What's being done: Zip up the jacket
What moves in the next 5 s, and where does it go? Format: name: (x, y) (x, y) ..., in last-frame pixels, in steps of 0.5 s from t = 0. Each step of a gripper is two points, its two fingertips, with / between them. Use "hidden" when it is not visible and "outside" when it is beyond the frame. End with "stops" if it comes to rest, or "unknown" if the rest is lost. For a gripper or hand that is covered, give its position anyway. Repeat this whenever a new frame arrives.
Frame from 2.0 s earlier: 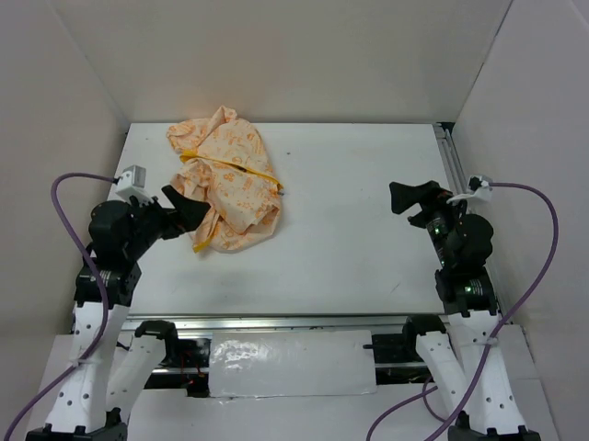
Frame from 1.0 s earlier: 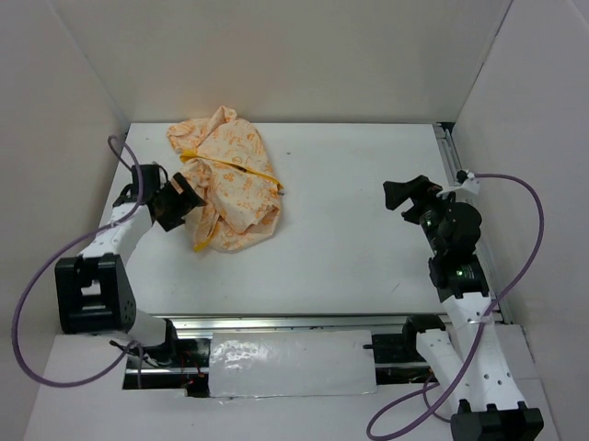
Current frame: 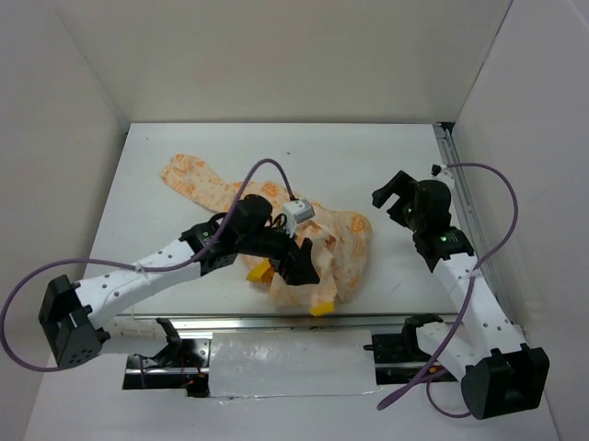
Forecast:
orange-patterned jacket with yellow lining: (289, 241) (293, 246) (293, 246) (293, 246) (296, 238) (323, 176) (308, 249) (299, 228) (295, 220) stops
robot's left gripper: (304, 257)/(319, 277) (242, 203)/(269, 203) (259, 197)/(285, 198) (276, 207)/(276, 207) (272, 187)/(272, 187) (231, 152)/(231, 152) (208, 149)/(208, 149) (238, 171)/(263, 168) (247, 226)/(272, 224) (247, 242)/(273, 239) (249, 240)/(275, 238)
robot's right gripper: (375, 193)/(399, 209) (368, 212)/(390, 229) (356, 226)/(377, 244) (352, 229)/(368, 243) (361, 219)/(361, 219) (423, 150)/(423, 150) (426, 97)/(426, 97) (342, 159)/(370, 161) (320, 208)/(348, 208) (328, 244)/(333, 244) (315, 222)/(315, 222)

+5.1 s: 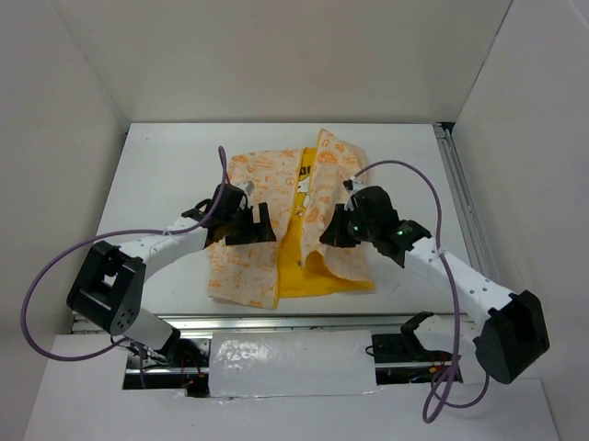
robot's left gripper: (249, 241)/(275, 238) (246, 243)/(272, 239) (246, 244)/(272, 241) (246, 248)/(272, 244) (246, 248)/(272, 244) (246, 248)/(272, 244) (246, 248)/(272, 244) (246, 248)/(272, 244) (251, 245)/(276, 243) (258, 278)/(283, 277) (303, 257)/(315, 265)
robot's right gripper: (321, 239)/(321, 239) (326, 251)/(356, 252) (306, 254)/(333, 252) (331, 273)/(350, 274) (310, 251)/(335, 248) (323, 270)/(345, 267) (327, 271)/(331, 270) (326, 258)/(328, 258) (321, 251)/(321, 251) stops

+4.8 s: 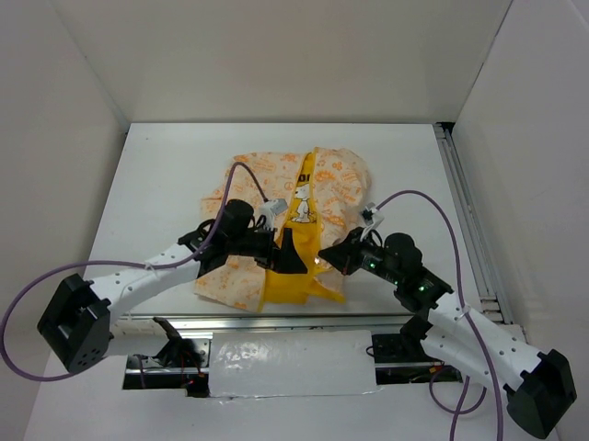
robot's left gripper: (290, 262)/(306, 269) (310, 260)/(317, 265) (315, 262)/(316, 263) (316, 262)/(320, 266) (319, 262)/(319, 262) (317, 261)/(317, 261) (315, 268)/(315, 269) (313, 270)/(313, 271) (310, 270)/(314, 272) (252, 281)/(278, 280) (217, 315)/(248, 308)
robot's right gripper: (319, 252)/(319, 252) (316, 253)/(316, 253) (316, 249)/(316, 249) (316, 248)/(316, 248) (315, 248)/(318, 247) (319, 249)/(334, 246) (314, 258)/(328, 259) (313, 260)/(319, 260) (316, 260)/(316, 260) (323, 254)/(323, 254) (326, 253)/(326, 253)

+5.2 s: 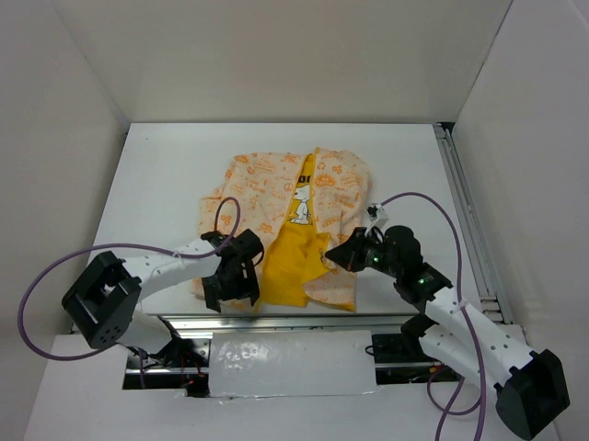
orange-patterned jacket with yellow lining: (283, 229) (283, 229) (284, 229) (286, 227) (289, 224) (288, 226) (289, 221) (296, 194) stops
robot's left gripper: (221, 310)/(251, 303) (238, 301)/(264, 301) (243, 304)/(255, 304) (262, 294)/(262, 294) (269, 262)/(269, 262) (253, 298)/(253, 298) (265, 284)/(265, 284) (277, 240)/(277, 240) (259, 275)/(275, 273) (261, 264)/(288, 262) (263, 266)/(286, 266)
robot's right gripper: (326, 253)/(326, 253) (327, 254)/(327, 254) (330, 252)/(330, 252) (332, 249)/(332, 249) (340, 221)/(340, 221) (313, 242)/(313, 242) (310, 244)/(310, 244) (320, 192)/(320, 192) (324, 203)/(324, 203) stops

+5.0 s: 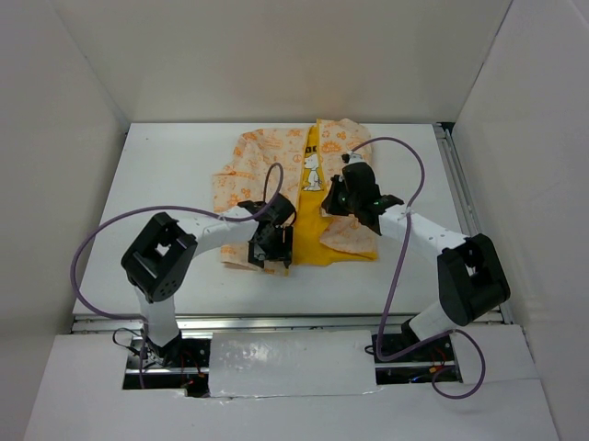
orange-patterned jacket with yellow lining: (296, 198) (296, 198) (296, 198) (298, 199) (300, 210) (302, 218) (301, 219) (300, 219) (300, 220) stops
robot's left gripper: (263, 266)/(287, 266) (265, 267)/(282, 267) (273, 268)/(273, 268) (284, 249)/(284, 249) (295, 229)/(295, 229) (302, 222)/(302, 222) (308, 226)/(308, 226) (308, 225)/(308, 225) (307, 224)/(307, 224) (309, 224)/(309, 224) (310, 230)/(310, 230)
robot's right gripper: (323, 205)/(323, 205) (322, 205)/(322, 205) (321, 217)/(321, 217) (324, 232)/(324, 232) (320, 238)/(320, 238) (321, 233)/(321, 233) stops

